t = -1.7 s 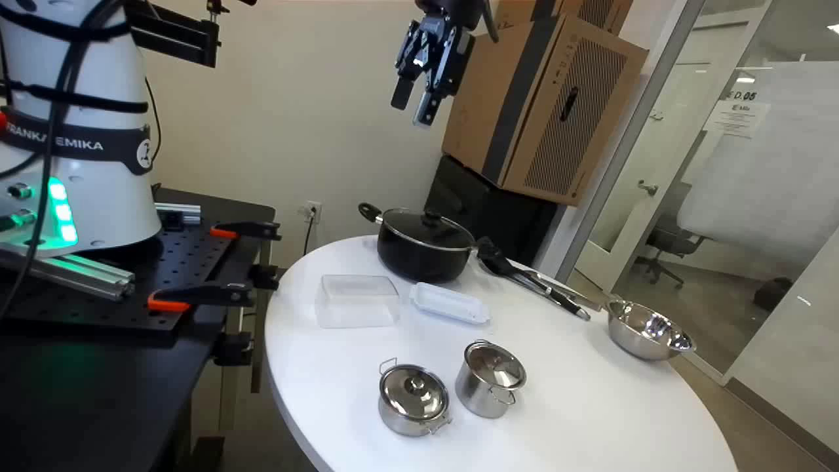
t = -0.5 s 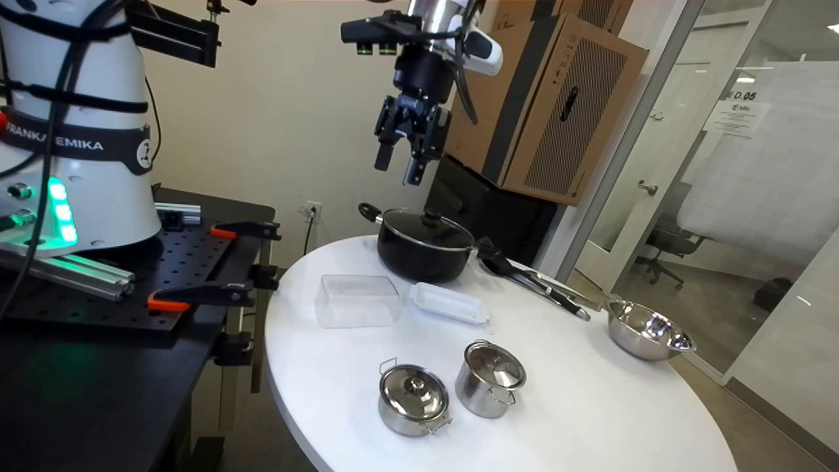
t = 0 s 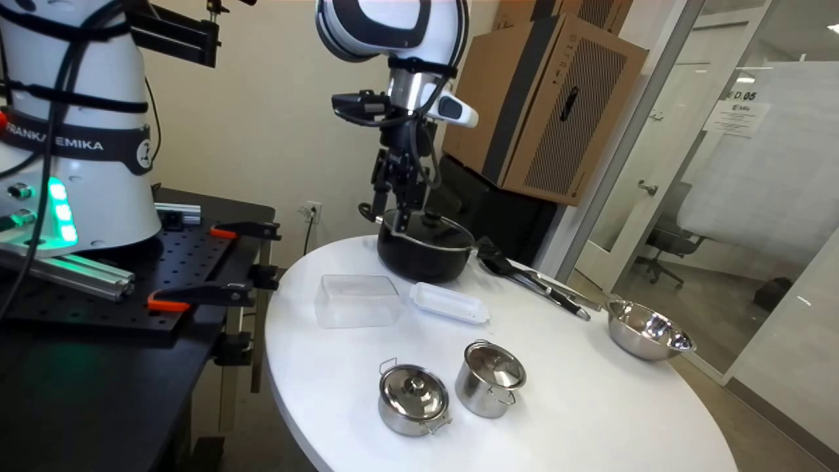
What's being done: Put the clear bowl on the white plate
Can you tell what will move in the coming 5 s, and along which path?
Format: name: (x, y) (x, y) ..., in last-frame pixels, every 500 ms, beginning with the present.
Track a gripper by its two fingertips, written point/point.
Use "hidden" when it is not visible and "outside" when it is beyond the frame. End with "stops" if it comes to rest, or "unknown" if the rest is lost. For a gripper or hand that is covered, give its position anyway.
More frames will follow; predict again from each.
clear rectangular plastic bowl: (358, 302) (358, 302) (358, 302) (358, 302) (358, 302) (358, 302) (359, 303) (365, 298) (376, 287) (388, 277) (410, 273)
gripper: (400, 234)/(380, 216) (392, 241)/(373, 223) (371, 248)/(350, 229) (350, 264)/(331, 242) (359, 275)/(341, 254) (369, 285)/(351, 266) (370, 301)/(355, 281) (366, 307)/(354, 288) (372, 298)/(361, 279) (392, 279)/(382, 261) (406, 271)/(399, 253)

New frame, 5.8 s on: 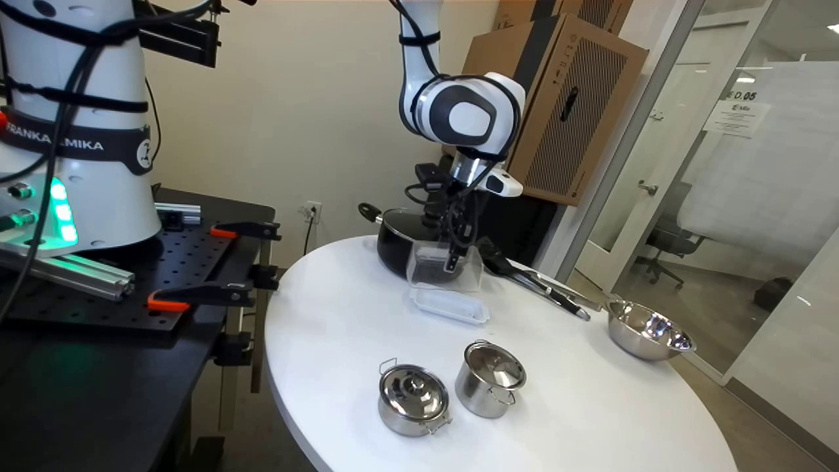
clear rectangular plastic bowl: (444, 267) (442, 269) (440, 271) (448, 271) (456, 277) (454, 282) (454, 286) (457, 289) stops
gripper: (448, 271)/(441, 254) (448, 273)/(441, 256) (437, 276)/(434, 259) (450, 274)/(449, 257) (457, 281)/(457, 264) (455, 285)/(454, 269) (454, 288)/(454, 273) stops

